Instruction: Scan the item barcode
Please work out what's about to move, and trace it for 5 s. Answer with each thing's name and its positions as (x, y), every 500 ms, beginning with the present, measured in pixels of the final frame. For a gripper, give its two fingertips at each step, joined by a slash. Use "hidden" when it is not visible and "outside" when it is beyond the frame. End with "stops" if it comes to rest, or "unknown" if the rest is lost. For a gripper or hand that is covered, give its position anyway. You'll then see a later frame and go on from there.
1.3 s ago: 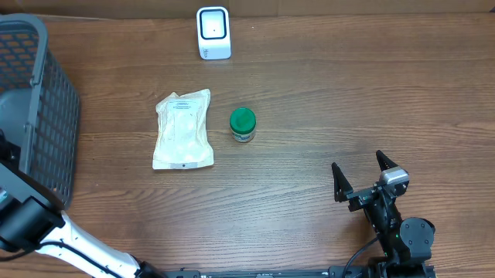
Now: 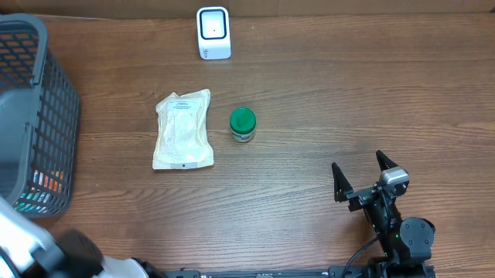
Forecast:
green-lidded jar: (243, 124) (244, 124) (245, 124) (247, 124) (262, 124) stops
robot's left gripper: outside (83, 82)/(83, 82) (189, 103)/(189, 103) (228, 121)/(229, 120) (218, 117)/(243, 113) (70, 73)/(104, 53) outside (15, 167)/(31, 144) (35, 182)/(49, 162) (45, 178)/(46, 177) outside

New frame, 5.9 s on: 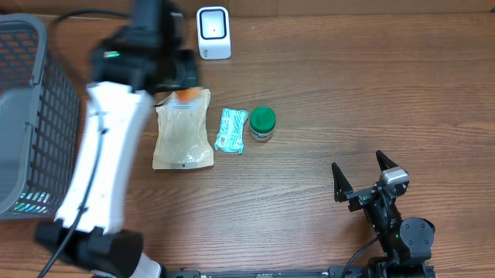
orange tissue pack: (186, 93) (278, 119) (297, 135) stops
robot's left gripper: (188, 74)/(188, 74) (285, 102)/(285, 102) (274, 113)/(298, 117) (157, 55)/(188, 47) outside/(2, 92) outside/(7, 148) (3, 205)/(22, 180) (16, 212)/(34, 189) (28, 198)/(29, 197) outside (60, 55)/(61, 54)

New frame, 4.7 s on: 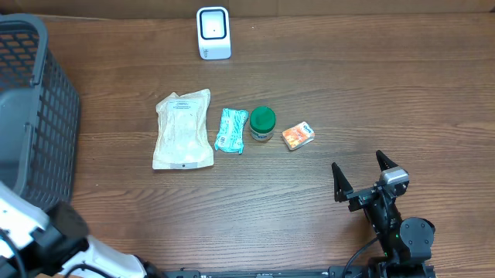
small teal tissue pack: hidden (125, 103) (138, 122) (144, 132) stops
robot's left gripper: outside (113, 78)/(114, 78) (139, 112)/(140, 112) (123, 123)/(154, 120) (66, 62)/(117, 49) outside/(47, 79) (7, 103)/(57, 76) (15, 100)/(63, 74) stops
robot's right gripper: (336, 165)/(375, 153) (336, 165)/(375, 153) (336, 165)/(375, 153) (336, 165)/(375, 153) (336, 165)/(375, 153) (336, 165)/(375, 153) (336, 165)/(375, 153) (337, 164)/(376, 152) (330, 170)/(365, 155) (329, 139)/(363, 136) (309, 125)/(317, 128)

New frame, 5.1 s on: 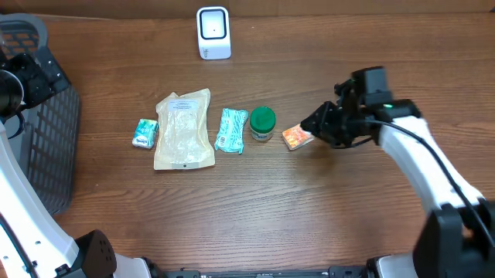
orange tissue pack: (298, 136) (298, 136) (298, 136) (298, 141) (298, 141) (298, 141) (298, 141) (299, 147) (281, 121) (267, 114) (254, 114)
robot's right gripper: (304, 129)/(312, 134) (296, 140)/(306, 147) (302, 144)/(307, 148) (304, 147)/(309, 148) (309, 137)/(319, 135) (301, 139)/(316, 145) (296, 150)/(307, 154) (305, 159)/(305, 159) (287, 130)/(288, 130) (268, 119)/(268, 119) (251, 111)/(251, 111)

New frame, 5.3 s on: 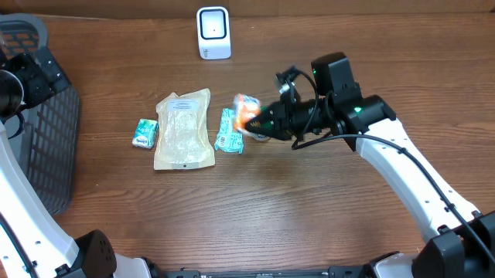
orange tissue pack: (247, 114) (256, 48) (241, 3) hidden (213, 22) (213, 20) (213, 21) (212, 23) (212, 20) hidden (377, 68)
robot's right gripper: (251, 131)/(251, 131) (275, 48)/(275, 48) (243, 16)/(244, 16) (226, 25)/(226, 25) (224, 28)/(224, 28) (234, 24)/(234, 24) (227, 27)/(227, 27) (221, 15)/(221, 15) (221, 10)/(221, 10) outside (373, 46)/(373, 46)

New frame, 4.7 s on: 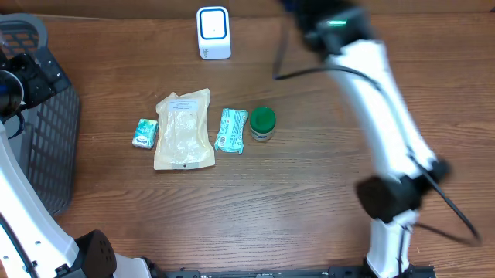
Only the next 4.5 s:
orange tissue pack: hidden (377, 68) (380, 102) (388, 117) (392, 119) stops
robot's right gripper: outside (386, 76)/(386, 76) (385, 114)/(385, 114) (377, 119)/(405, 131) (346, 73)/(384, 76) (267, 90)/(303, 84) (253, 115)/(285, 111) (254, 128)/(281, 114) (256, 125)/(279, 112) (265, 124)/(285, 119)

